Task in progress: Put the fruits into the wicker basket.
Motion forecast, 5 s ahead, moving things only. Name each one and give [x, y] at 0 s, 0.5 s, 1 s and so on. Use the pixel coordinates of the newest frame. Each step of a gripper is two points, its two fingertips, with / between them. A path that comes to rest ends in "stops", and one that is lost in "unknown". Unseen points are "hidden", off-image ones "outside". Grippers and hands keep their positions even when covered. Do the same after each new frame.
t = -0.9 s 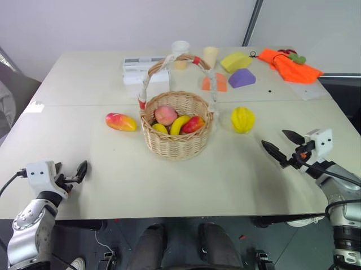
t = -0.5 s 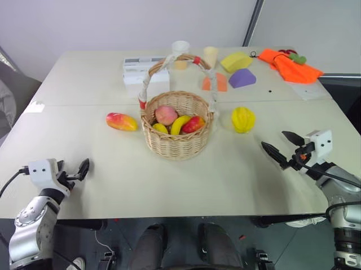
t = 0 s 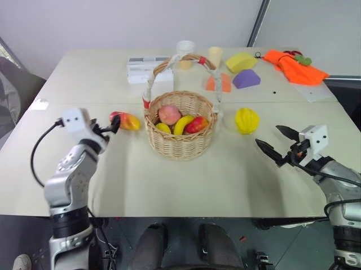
red and yellow mango: [122, 122] [122, 122] [125, 116] [132, 117] [180, 117] [187, 124] [185, 132] stops
left gripper: [95, 119]/[118, 115] [112, 112]/[132, 108] [116, 116]/[134, 115] [122, 121]/[136, 127] [168, 116]/[180, 130] [170, 103]/[186, 127] [153, 114]/[168, 137] [152, 118]/[166, 140] [150, 122]/[165, 143] [152, 122]/[166, 143] [153, 121]/[167, 142]
right gripper: [255, 139]/[275, 126] [240, 148]/[255, 125] [223, 147]/[235, 118] [226, 142]/[238, 113] [228, 138]/[240, 110] [232, 128]/[252, 110] [234, 125]/[254, 114] [237, 124]/[255, 114] [241, 123]/[255, 115] [230, 123]/[249, 108] [231, 119]/[248, 110]

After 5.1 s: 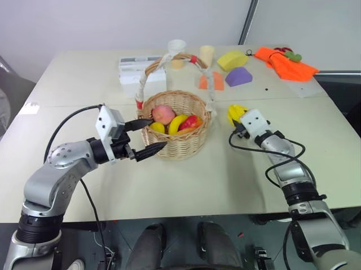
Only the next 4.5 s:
yellow starfruit: [239, 117] [253, 129] [191, 112] [179, 115] [179, 115] [231, 94] [246, 100] [262, 106] [276, 107] [281, 107]
wicker basket: [177, 121] [177, 121] [177, 121] [177, 121] [170, 120] [226, 96] [242, 99] [258, 102] [273, 105] [277, 105]
pink peach: [165, 115] [165, 115] [165, 115] [165, 115] [159, 114] [212, 89] [234, 93] [257, 97] [286, 103] [292, 108]
yellow banana: [178, 125] [178, 125] [178, 125] [178, 125] [171, 125] hidden hidden hidden [267, 107] [271, 107]
yellow lemon: [159, 130] [159, 130] [159, 130] [159, 130] [153, 129] [203, 99] [222, 98] [241, 96] [262, 95] [265, 98]
left gripper: [153, 120]/[168, 142] [136, 126]/[151, 145] [132, 124]/[146, 143] [132, 124]/[147, 143] [137, 123]/[152, 141] [143, 125]/[158, 144] [132, 131]/[148, 146] [121, 136]/[139, 148] [112, 140]/[131, 150] [99, 145]/[120, 152]
right gripper: [232, 119]/[248, 111] [246, 132]/[259, 119] [192, 117]/[209, 100] [200, 123]/[218, 102] [193, 104]/[208, 98] [254, 101]/[262, 86] [256, 108]/[270, 95] [258, 116]/[278, 105] [260, 123]/[284, 113] [274, 130]/[298, 119]

